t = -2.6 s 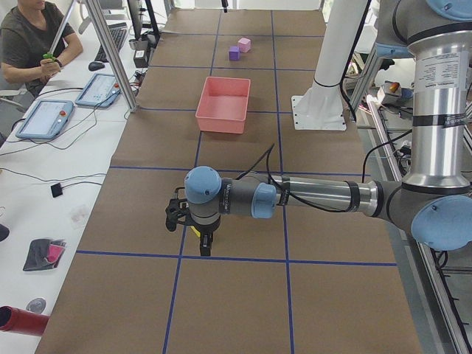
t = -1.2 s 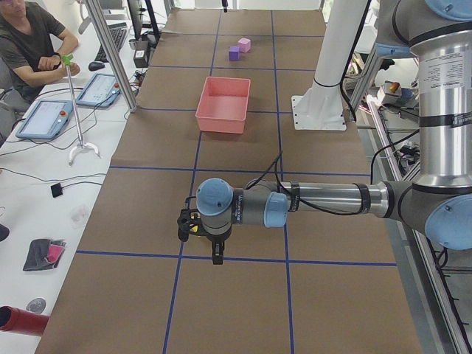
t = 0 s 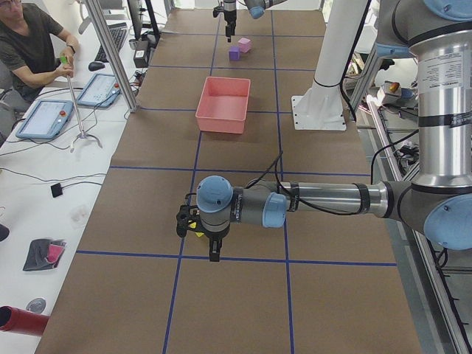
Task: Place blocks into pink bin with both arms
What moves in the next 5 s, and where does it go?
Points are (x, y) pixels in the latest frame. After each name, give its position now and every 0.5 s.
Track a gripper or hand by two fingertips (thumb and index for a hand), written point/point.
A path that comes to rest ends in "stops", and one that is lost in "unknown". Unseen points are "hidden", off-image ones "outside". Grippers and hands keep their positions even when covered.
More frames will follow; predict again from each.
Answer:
purple block: (234, 53) (234, 53) (234, 53) (234, 53) (227, 54) (221, 61) (223, 71) (229, 82) (231, 91) (229, 99) hidden
orange block: hidden hidden hidden hidden (229, 198) (229, 198) (229, 198) (229, 198) (229, 198) (229, 198) (230, 176)
hand on the left: (69, 66)/(73, 74) (70, 68)/(74, 76) (67, 70)/(71, 78) (64, 72)/(68, 80) (61, 47)/(65, 53) (60, 34)/(65, 39) stops
hand on the right: (62, 57)/(65, 64) (63, 57)/(66, 65) (57, 62)/(58, 69) (51, 66)/(50, 73) (47, 65)/(44, 70) (45, 61)/(41, 64) stops
robot's left gripper: (216, 255)/(218, 229) (215, 255)/(218, 228) (214, 254)/(218, 228) (214, 253)/(217, 226) (209, 226)/(214, 203) (214, 206)/(222, 186) (217, 196)/(227, 179) (221, 194)/(231, 178) (222, 197)/(234, 182) (223, 202)/(236, 188) (225, 204)/(237, 192)
robot's right gripper: (229, 43)/(232, 36) (231, 51)/(235, 45) (233, 54)/(236, 48) (233, 55)/(236, 50) (229, 55)/(231, 51) (217, 60)/(221, 57) (222, 76)/(227, 73) (229, 88)/(233, 83) (231, 91)/(236, 86) (230, 91)/(236, 84) (220, 80)/(226, 74)

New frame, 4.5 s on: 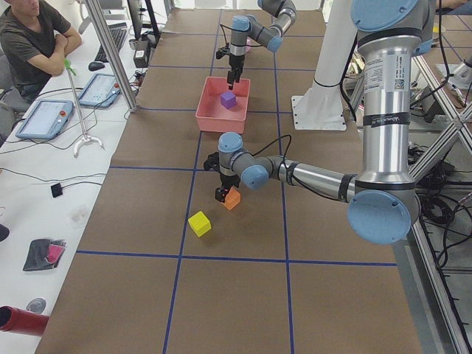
orange block: (229, 198) (230, 174) (230, 150) (230, 127) (231, 111) (232, 97) (235, 102) (236, 105) (237, 107) (238, 111) (238, 114)
robot's left gripper: (223, 202)/(236, 189) (225, 204)/(237, 193) (233, 188)/(240, 178) (230, 135)/(232, 124) (235, 104)/(235, 94) (234, 101)/(235, 92) (236, 106)/(236, 98) (237, 108)/(238, 100) (238, 110)/(239, 103) (237, 111)/(239, 99) (231, 110)/(234, 97)
robot's right gripper: (230, 90)/(236, 84) (219, 79)/(225, 72) (217, 55)/(222, 49) (225, 38)/(228, 31) (234, 37)/(238, 29) (235, 39)/(240, 32) (236, 44)/(242, 37) (239, 44)/(245, 37) (242, 46)/(247, 39) (244, 48)/(249, 40) (238, 48)/(242, 44)

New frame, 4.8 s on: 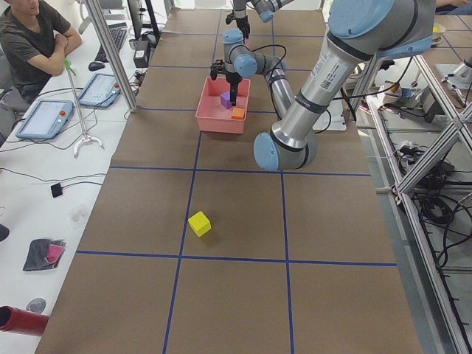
pink block: (244, 44) (238, 54) (232, 64) (232, 75) (237, 86) (243, 96) (242, 100) (242, 103) stops
yellow block: (199, 223) (199, 223) (199, 223) (199, 223) (199, 223) (199, 223) (199, 223) (199, 223) (200, 221) (201, 216) (207, 172)
robot's left gripper: (234, 107)/(236, 95) (223, 126)/(229, 113) (196, 160)/(207, 146) (169, 200)/(184, 184) (166, 213)/(182, 197) (173, 226)/(189, 209) (180, 226)/(196, 210) (188, 226)/(203, 211) (191, 229)/(206, 214) (193, 222)/(203, 212) (201, 166)/(205, 155)
robot's right gripper: (243, 47)/(247, 43) (224, 51)/(228, 46) (222, 62)/(228, 58) (236, 85)/(242, 81) (242, 97)/(248, 92) (242, 100)/(248, 94) (234, 95)/(244, 88) (221, 76)/(233, 70) (216, 67)/(228, 61) (213, 55)/(225, 51) (211, 47)/(221, 42)

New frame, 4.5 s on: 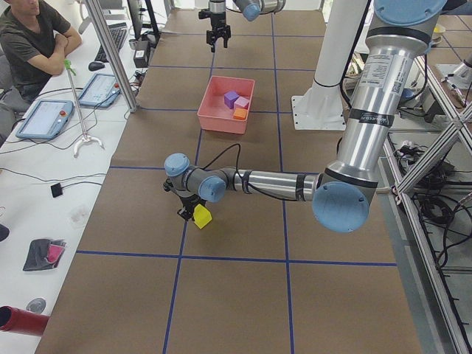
yellow block: (201, 216) (207, 168) (214, 120) (218, 99) (218, 103) (218, 108) stops
robot's left gripper: (193, 219)/(203, 209) (203, 161)/(206, 150) (214, 105)/(214, 95) (221, 105)/(221, 96) (217, 111)/(218, 102) (217, 113)/(218, 104) (215, 106)/(217, 92) (215, 124)/(218, 108) (208, 171)/(218, 154) (194, 218)/(205, 197) (193, 232)/(202, 208)
robot's right gripper: (213, 54)/(224, 50) (211, 46)/(221, 41) (211, 47)/(219, 41) (211, 49)/(218, 42) (211, 49)/(218, 42) (211, 49)/(218, 42) (210, 46)/(217, 40) (212, 33)/(218, 26) (220, 19)/(222, 12) (223, 15)/(224, 10) (223, 14)/(224, 9)

